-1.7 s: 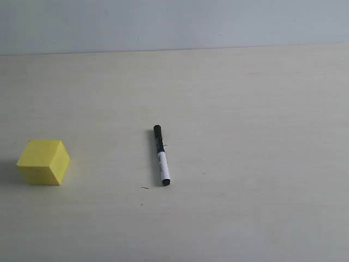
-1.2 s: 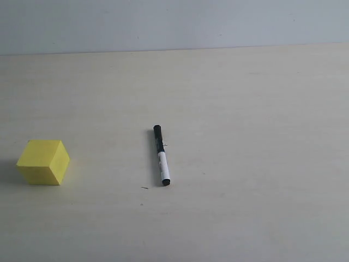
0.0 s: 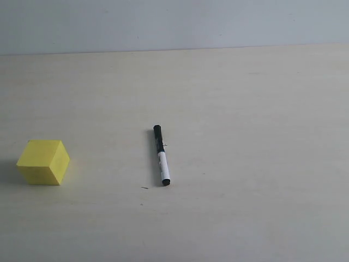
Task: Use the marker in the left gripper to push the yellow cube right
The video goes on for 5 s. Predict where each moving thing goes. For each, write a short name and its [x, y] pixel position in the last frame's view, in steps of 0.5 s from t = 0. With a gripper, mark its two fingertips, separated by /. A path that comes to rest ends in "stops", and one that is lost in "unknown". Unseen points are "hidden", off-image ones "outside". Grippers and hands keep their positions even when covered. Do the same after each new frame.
black robot gripper: outside outside outside outside outside outside [162, 102]/[167, 100] [156, 128]/[170, 128] [152, 159]/[173, 159] [154, 165]/[174, 165] [156, 167]/[172, 168]

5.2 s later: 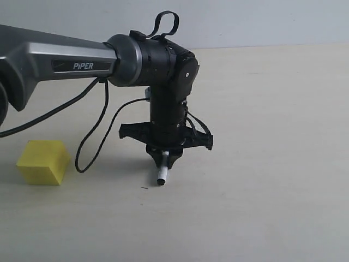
black and white marker: [165, 154] [156, 105] [61, 108] [4, 110] hidden hidden [3, 163] [8, 159] [24, 156] [33, 159] [50, 172]
yellow cube: [44, 162] [44, 162] [44, 162] [44, 162] [44, 162] [44, 162] [44, 162] [50, 162] [80, 162] [114, 165] [121, 165]
black robot gripper: [160, 168]/[170, 168] [143, 111]/[153, 117] outside outside outside outside outside outside [14, 150]/[12, 160] [18, 155]/[15, 166] [34, 169]/[31, 180]

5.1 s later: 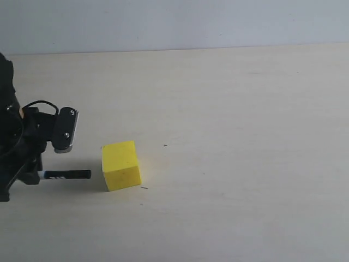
black and white marker: [54, 175] [86, 154] [99, 157] [124, 147] [125, 147] [158, 145] [146, 147] [168, 153] [181, 157] [188, 160] [212, 159]
yellow cube: [121, 165] [148, 159] [164, 157] [188, 153] [197, 154] [217, 155] [230, 156] [245, 158] [255, 159] [263, 160] [274, 159]
black robot gripper: [38, 172]/[34, 183] [70, 152]/[69, 163] [83, 155]/[82, 166] [112, 145]/[110, 156] [113, 145]/[111, 155] [147, 142]/[144, 152] [137, 144]/[134, 153] [159, 149]/[156, 159] [172, 153]/[169, 163] [178, 155]/[175, 165] [201, 156]/[200, 166]

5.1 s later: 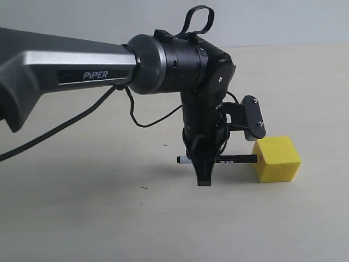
black and white marker: [217, 159] [166, 133] [150, 129] [158, 139] [165, 149] [167, 152] [167, 153] [167, 153] stops
black robot gripper: [206, 157]/[206, 166] [155, 147]/[161, 152] [140, 147]/[150, 150] [151, 155]/[161, 155] [161, 162]/[172, 160] [163, 164]/[174, 162] [163, 165]/[174, 163] [163, 166]/[173, 164] [162, 168]/[174, 166] [159, 169]/[181, 165] [161, 153]/[183, 150]

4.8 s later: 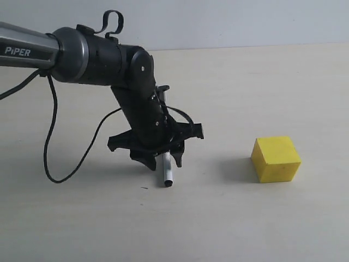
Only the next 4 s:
black robot gripper: [154, 170]/[179, 167] [169, 134]/[187, 131] [169, 104]/[180, 105] [148, 94]/[155, 100] outside outside outside outside outside

